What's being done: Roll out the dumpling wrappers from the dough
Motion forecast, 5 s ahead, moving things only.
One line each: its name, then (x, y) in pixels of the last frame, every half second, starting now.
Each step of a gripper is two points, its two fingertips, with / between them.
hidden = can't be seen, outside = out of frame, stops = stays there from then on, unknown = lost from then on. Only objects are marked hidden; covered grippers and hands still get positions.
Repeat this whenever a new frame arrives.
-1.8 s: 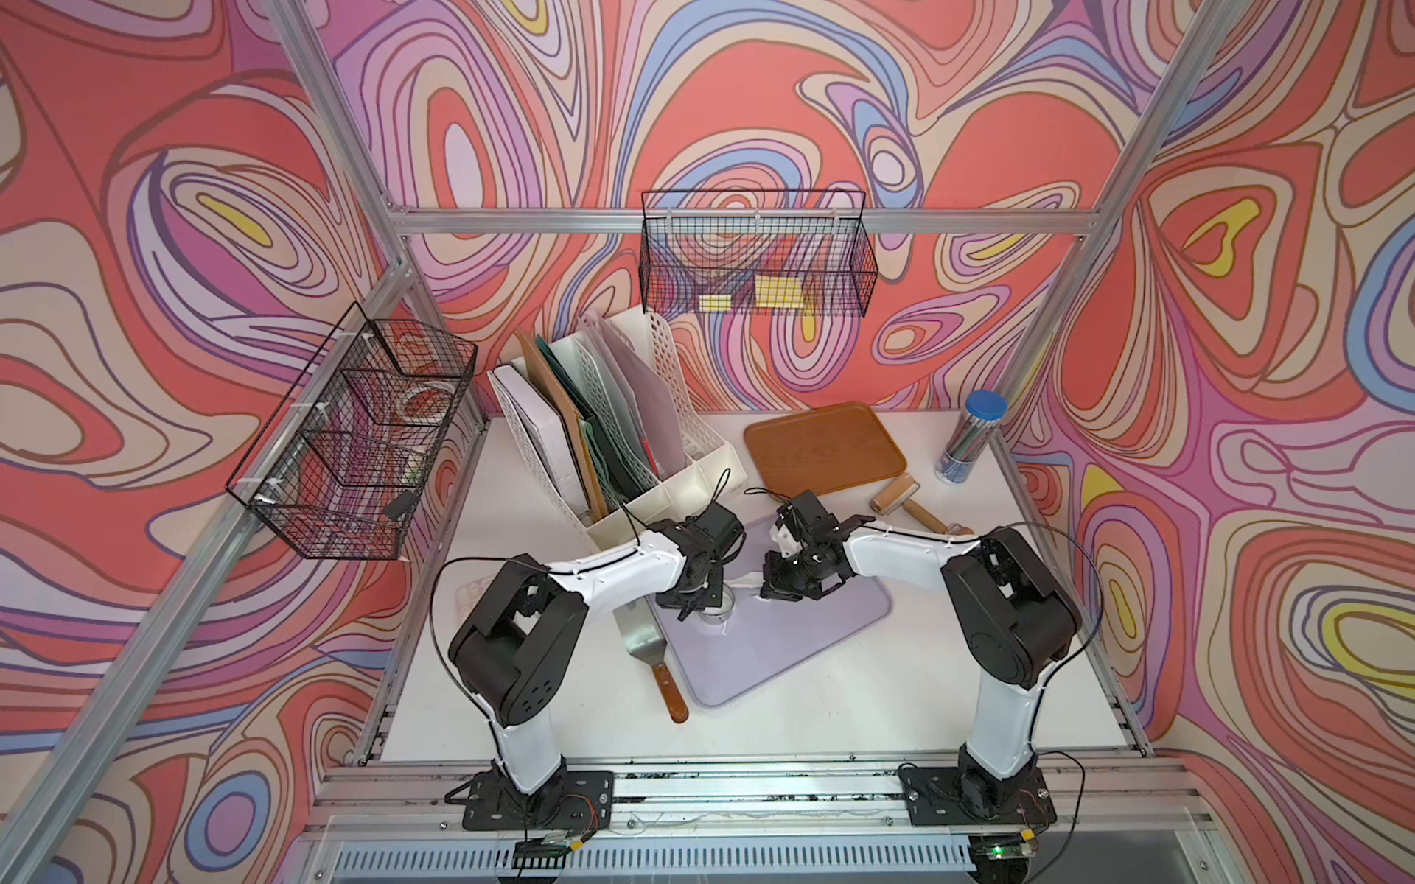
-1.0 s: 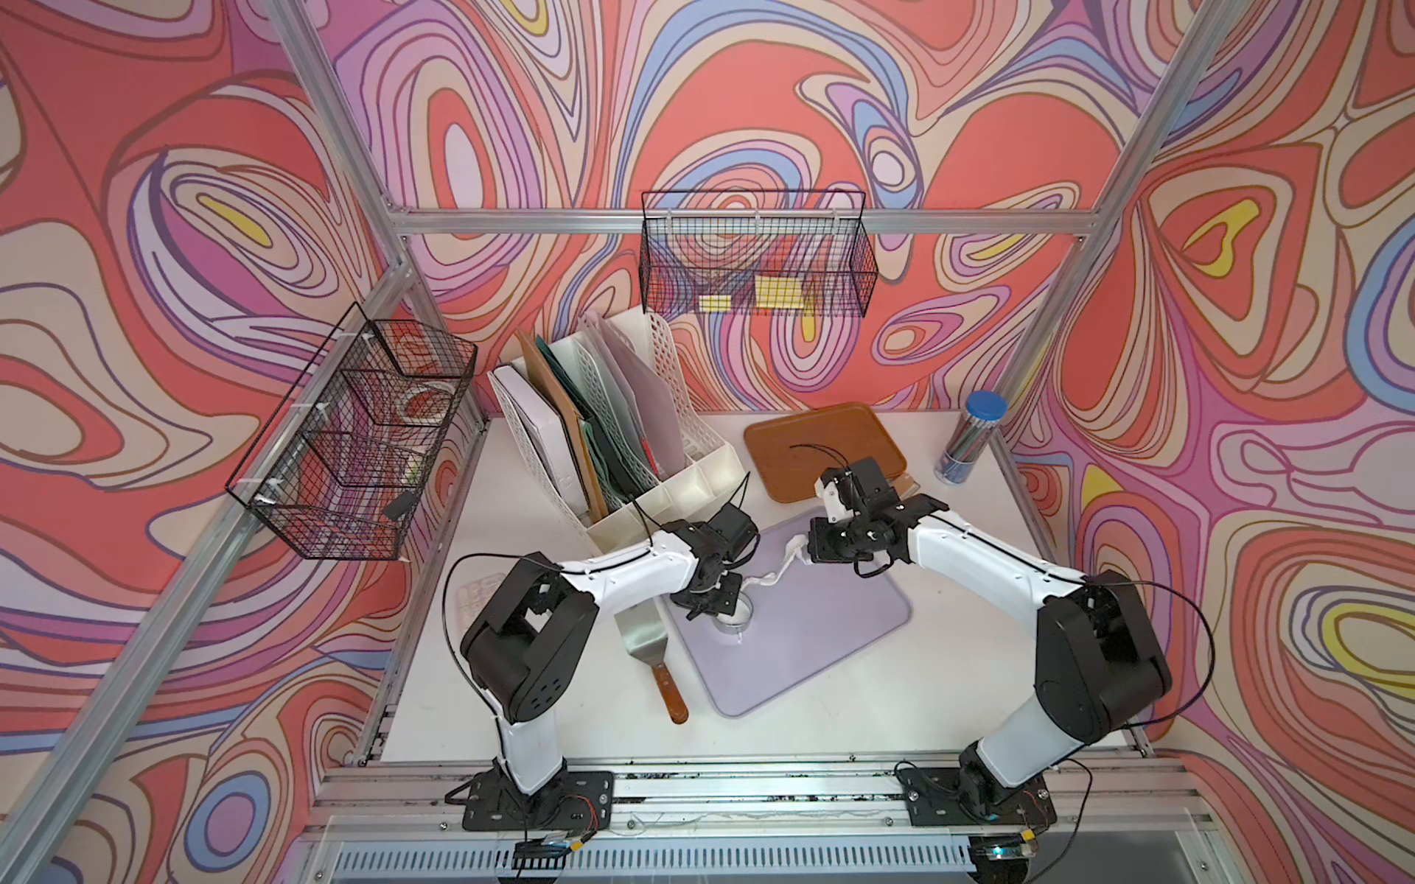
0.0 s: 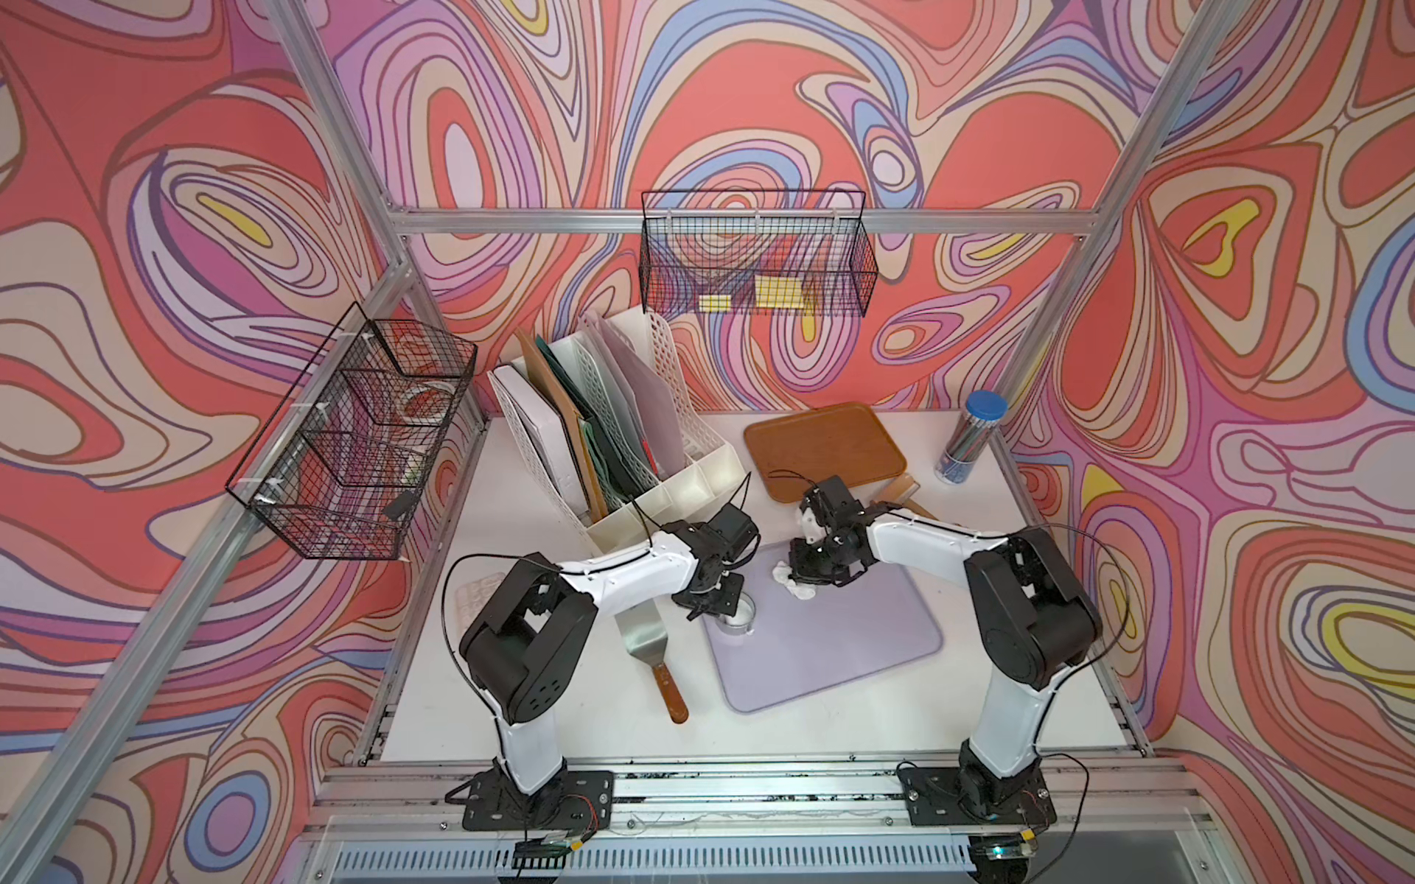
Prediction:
metal ring cutter: (736, 614) (736, 614) (758, 606) (758, 592) (753, 597) (734, 603) (731, 597) (750, 596) (769, 603) (774, 601) (805, 610)
round white dough wrapper: (736, 614) (736, 614) (758, 608) (758, 594) (753, 599) (734, 606) (731, 599) (750, 598) (769, 606) (774, 603) (805, 610)
robot's left gripper: (714, 605)/(716, 606) (715, 603)/(717, 604) (740, 596)/(742, 596) (740, 580)/(742, 581) (738, 588)/(740, 588) (715, 595)/(717, 596) (711, 596)/(713, 596) (729, 588)/(731, 588) (744, 585)/(746, 585) (764, 596)/(766, 596) (787, 601)/(789, 601)
robot's right gripper: (791, 577)/(795, 577) (829, 551)/(834, 552) (802, 567)/(807, 567) (801, 565)/(808, 566) (802, 565)/(809, 566) (783, 584)/(790, 584) (758, 592)/(765, 592) (782, 572)/(795, 571) (791, 574)/(805, 573) (815, 569)/(833, 570) (813, 591)/(833, 594)

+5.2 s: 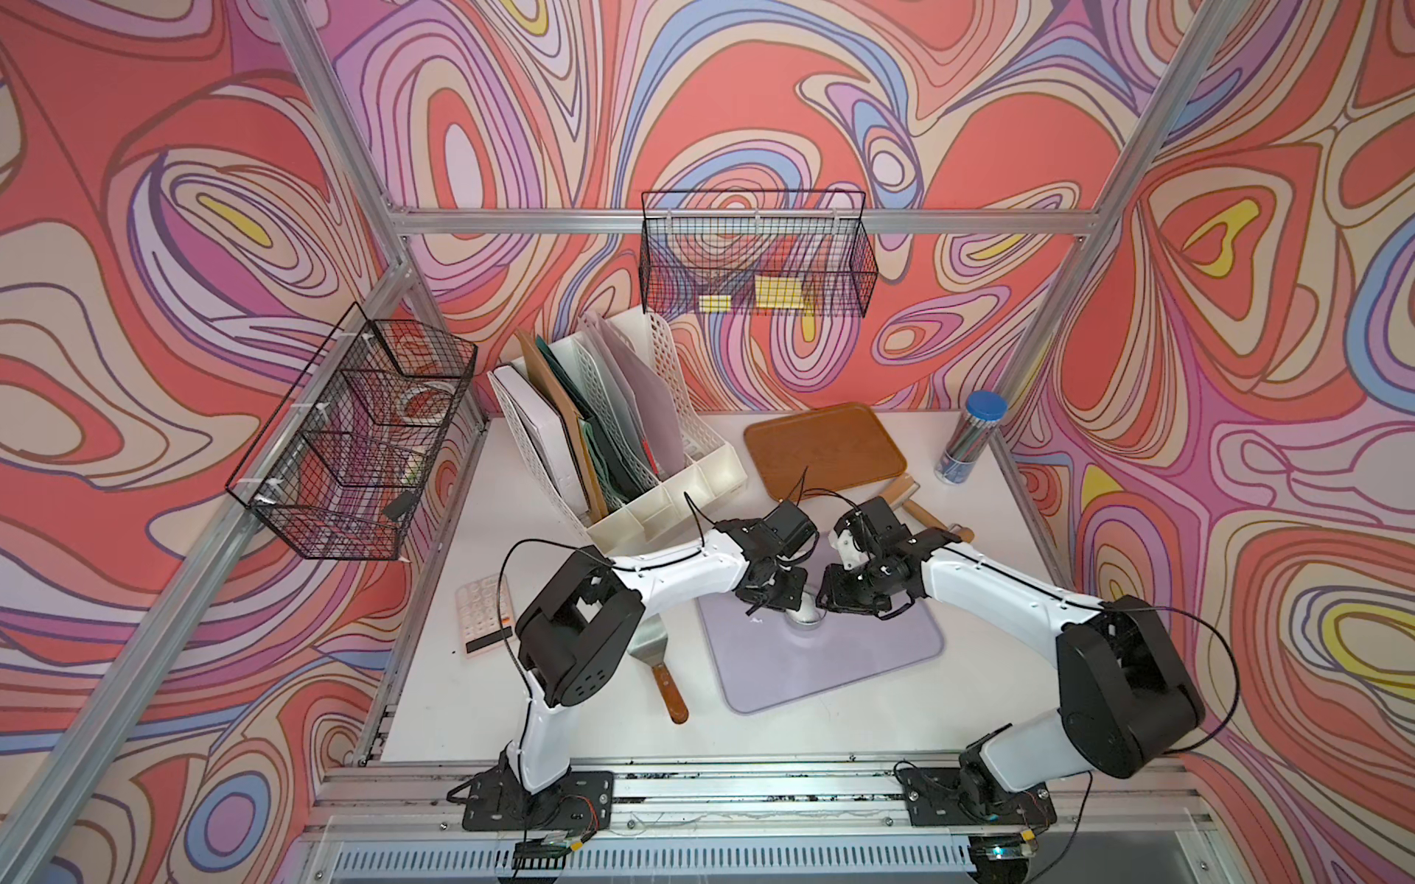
metal ring cutter: (805, 610) (807, 601) (886, 569) (946, 567) (970, 586) stops
metal spatula with wooden handle: (650, 652) (650, 652) (650, 652) (650, 652) (650, 652) (653, 653) (676, 635) (705, 610) (705, 610) (705, 610) (786, 563)
robot's left gripper: (787, 601)/(789, 601) (756, 595)/(790, 601) (697, 591)/(741, 594) (635, 587)/(684, 578) (602, 616)/(647, 596) (635, 686)/(666, 661) (699, 646)/(725, 620) (690, 633)/(721, 607) (654, 640)/(694, 619) (652, 640)/(692, 618) (644, 620)/(688, 603)
robot's right gripper: (817, 603)/(834, 605) (825, 599)/(827, 599) (845, 576)/(847, 576) (971, 574)/(973, 575) (963, 561)/(996, 580) (810, 551)/(842, 558) (770, 576)/(798, 579) (768, 593)/(793, 606) (747, 621)/(766, 632) (734, 615)/(741, 620) (780, 586)/(784, 588)

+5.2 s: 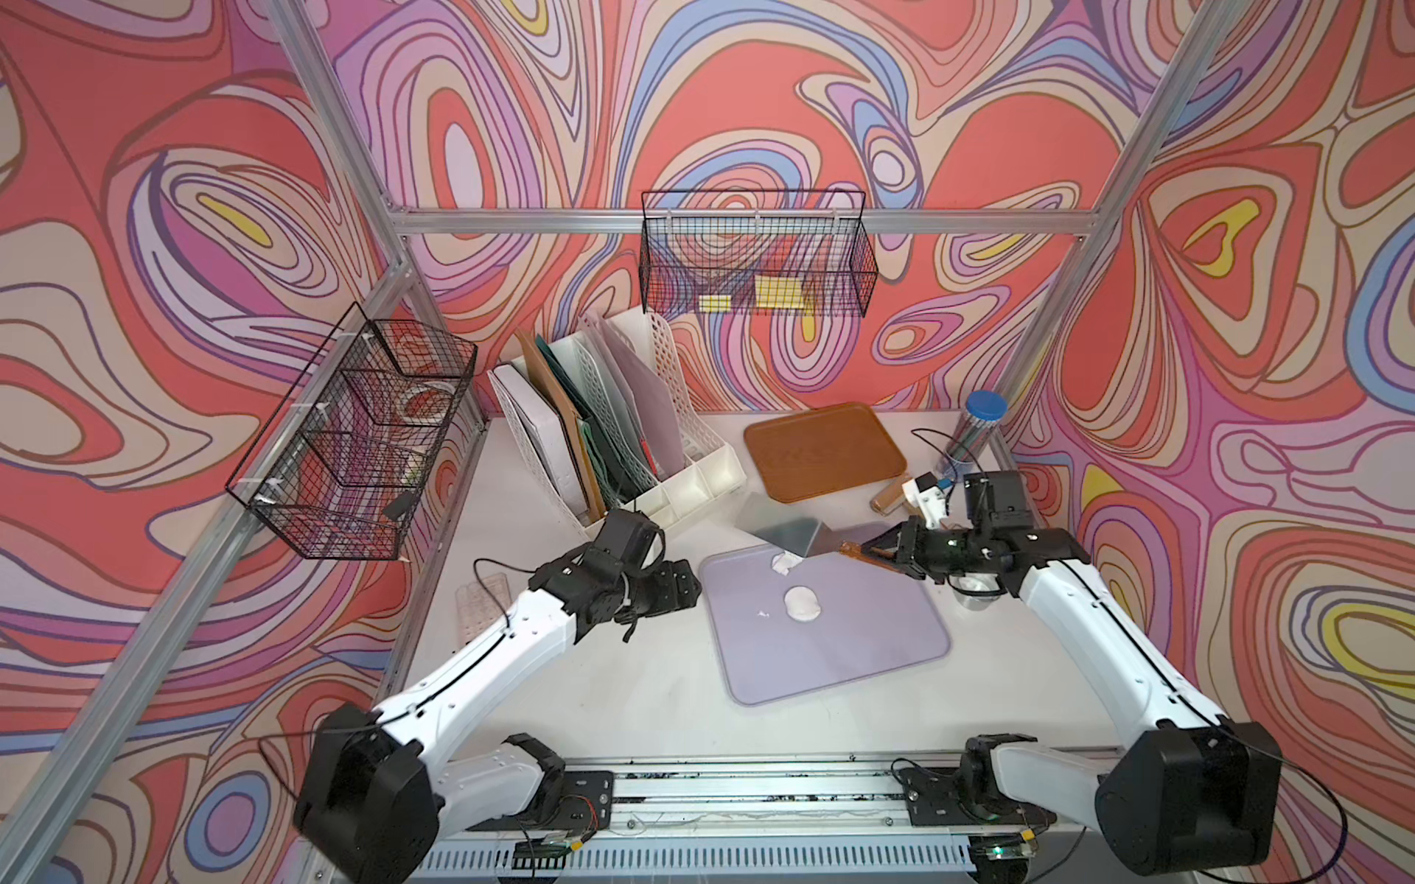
metal spatula with wooden handle: (818, 544) (866, 569) (840, 585) (831, 593) (861, 594) (864, 581) (857, 565) (851, 530) (811, 525) (794, 519) (784, 512)
robot's left gripper: (657, 600)/(700, 589) (700, 565)/(725, 563) (701, 571)/(705, 571) (700, 571)/(704, 571) (698, 570)/(701, 570) (689, 572)/(692, 572) (689, 570)/(692, 570) (681, 553)/(712, 552) (720, 509)/(740, 501) (725, 509)/(725, 508) (701, 498)/(701, 497)
robot's right gripper: (860, 550)/(865, 553) (930, 581)/(936, 586) (882, 584)/(889, 587) (873, 590)/(880, 592) (898, 619)/(906, 619) (930, 586)/(938, 589) (898, 571)/(905, 574) (904, 545)/(910, 547) (860, 537)/(864, 540) (848, 529)/(854, 537) (848, 508)/(856, 520)

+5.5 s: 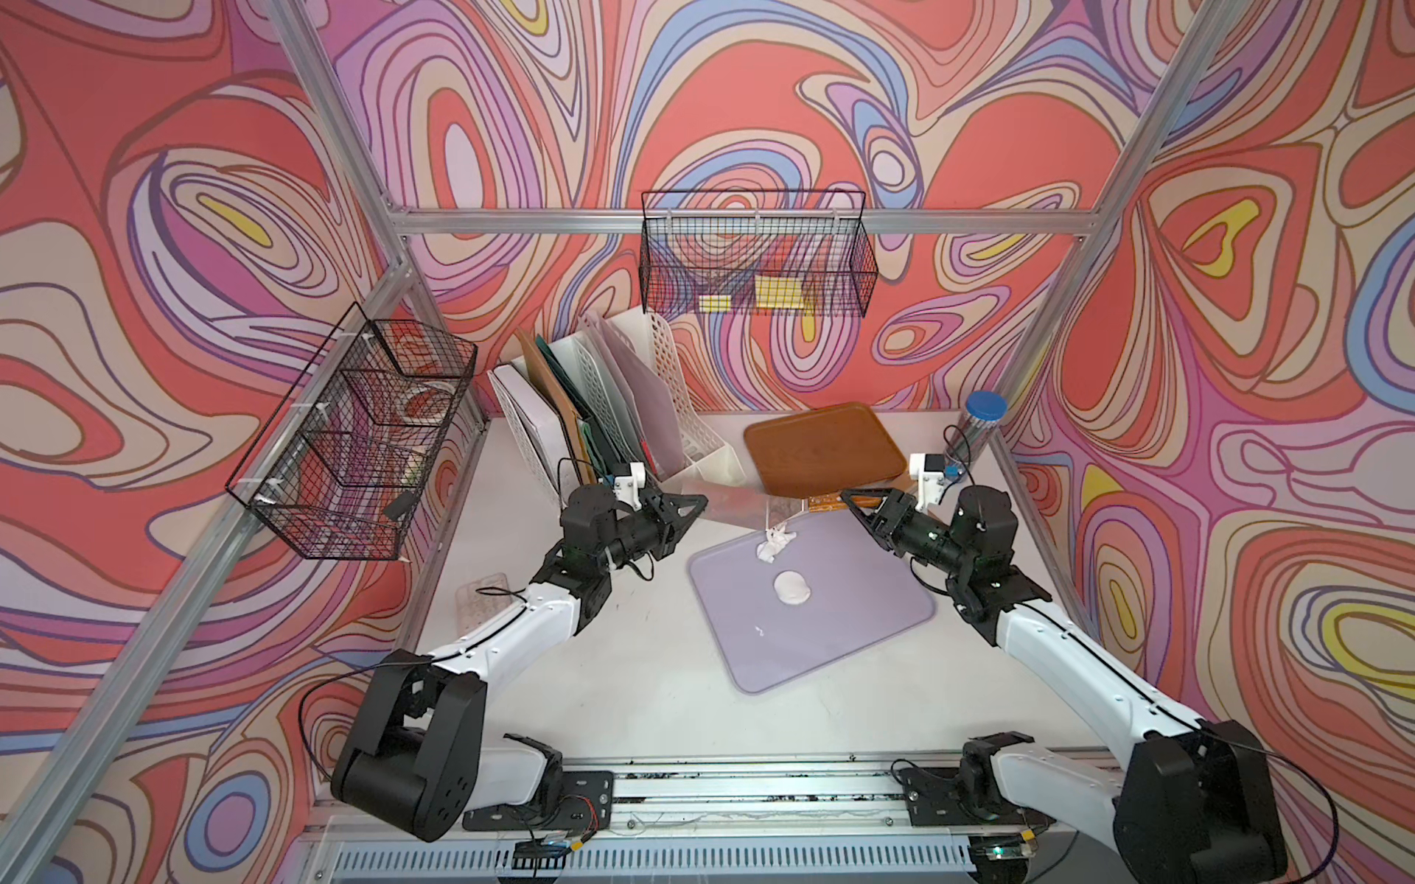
round white dough wrapper: (792, 588) (792, 588) (792, 588) (778, 589) (756, 590) (742, 592) (732, 596) (723, 599) (728, 591) (744, 548) (786, 480)
metal spatula with wooden handle: (774, 506) (799, 528) (857, 564) (870, 581) (837, 581) (815, 580) (799, 577) (783, 575) (787, 570) (801, 536) (841, 478)
robot's left gripper: (706, 502)/(707, 501) (714, 517)/(715, 514) (690, 573)/(716, 563) (697, 590)/(722, 585) (699, 589)/(723, 585) (699, 589)/(724, 585) (702, 590)/(727, 585) (706, 590)/(732, 585) (689, 583)/(736, 575) (650, 546)/(704, 537) (646, 560)/(699, 553)
robot's right gripper: (842, 492)/(848, 503) (848, 498)/(850, 501) (942, 525)/(949, 528) (923, 533)/(928, 536) (891, 527)/(895, 529) (886, 516)/(891, 518) (858, 525)/(862, 527) (832, 530)/(835, 532) (826, 535)/(829, 538) (853, 515)/(855, 518) (913, 434)/(916, 438)

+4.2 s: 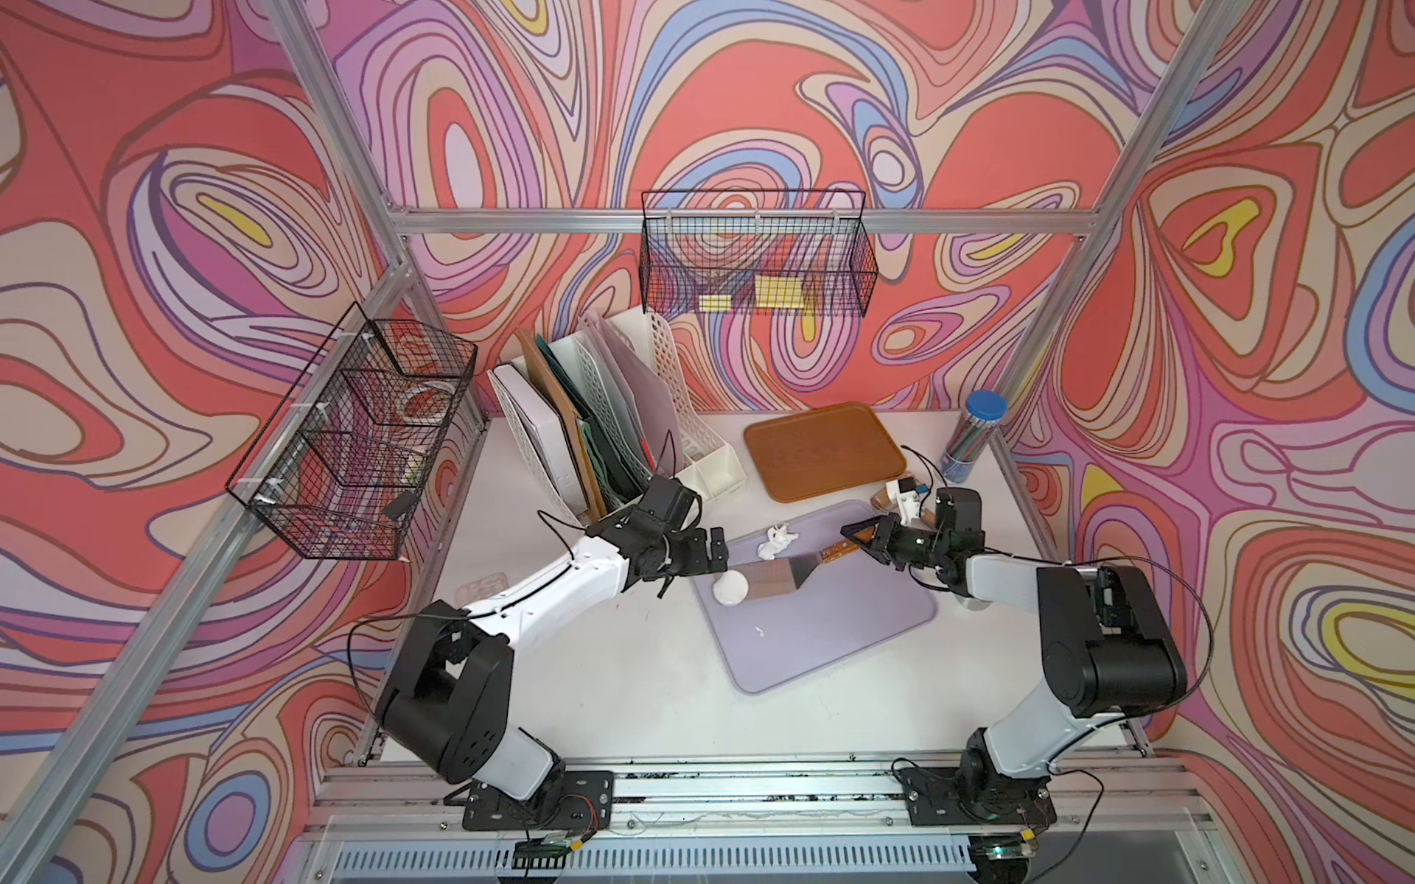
round white dough wrapper: (730, 588) (754, 522) (807, 453) (807, 451) (851, 449) (835, 454) (823, 457) stops
metal spatula with wooden handle: (789, 568) (809, 515) (862, 453) (840, 438) (869, 435) (880, 418) (894, 419) (921, 490) (948, 561) stops
robot's left gripper: (676, 562)/(728, 555) (640, 551)/(694, 542) (649, 559)/(702, 552) (648, 567)/(700, 561) (649, 568)/(701, 561) (648, 570)/(700, 563) (637, 575)/(689, 568) (613, 578)/(667, 570) (615, 580)/(669, 572) (615, 579)/(669, 571) (564, 563)/(620, 545)
robot's right gripper: (840, 530)/(843, 533) (879, 485)/(880, 489) (922, 425)/(926, 429) (875, 396)/(882, 396) (884, 392)/(891, 390) (882, 383)/(890, 379) (935, 376)/(944, 376) (1023, 535)/(1029, 542) (1020, 592)/(1021, 599) (1002, 571)/(1008, 591) (1014, 507)/(1061, 554)

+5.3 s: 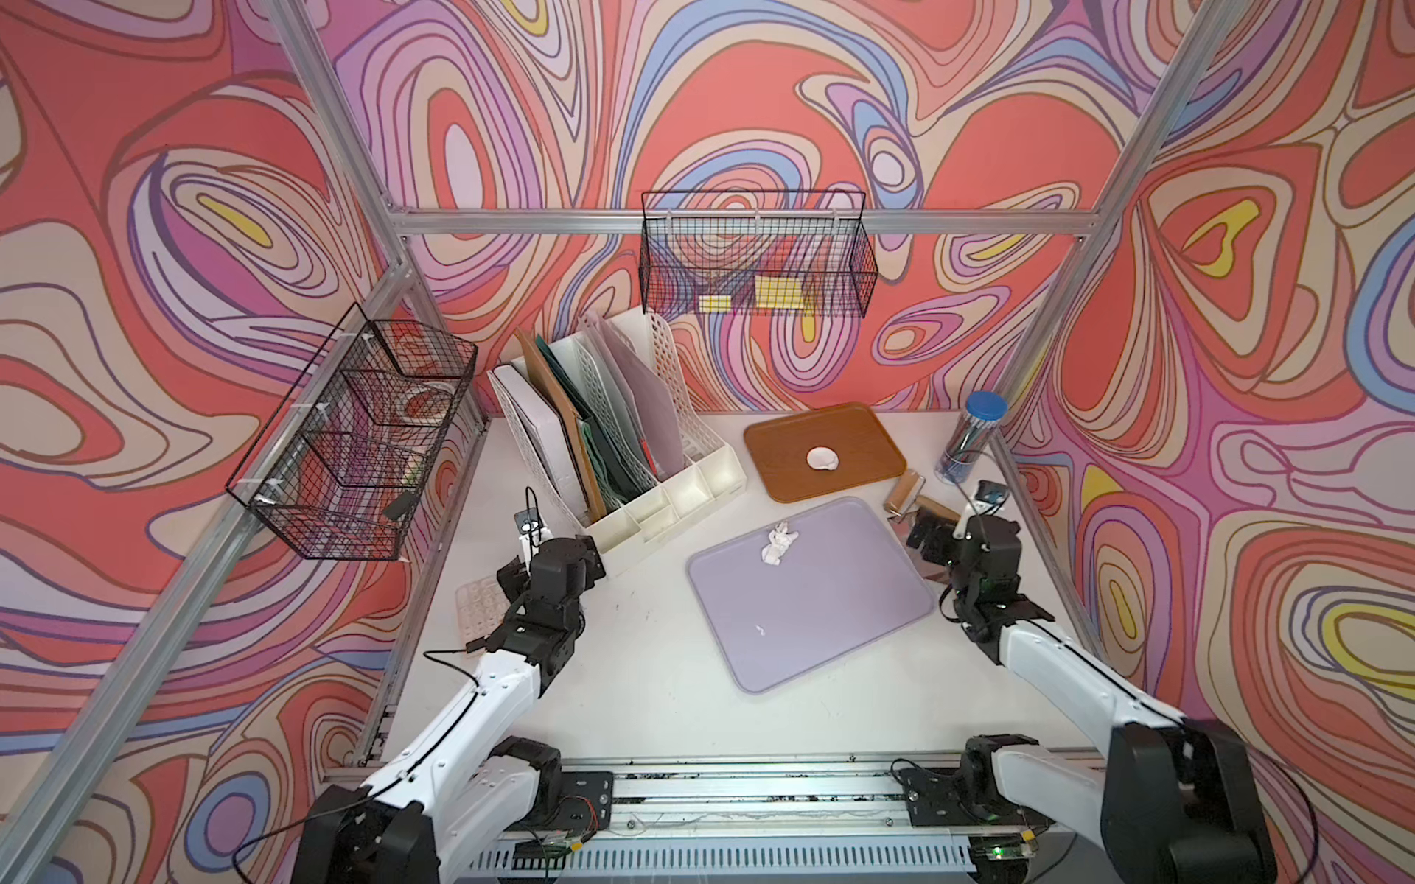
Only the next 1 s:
robot's right gripper: (922, 508)/(976, 523) (893, 502)/(947, 504) (884, 519)/(935, 519)

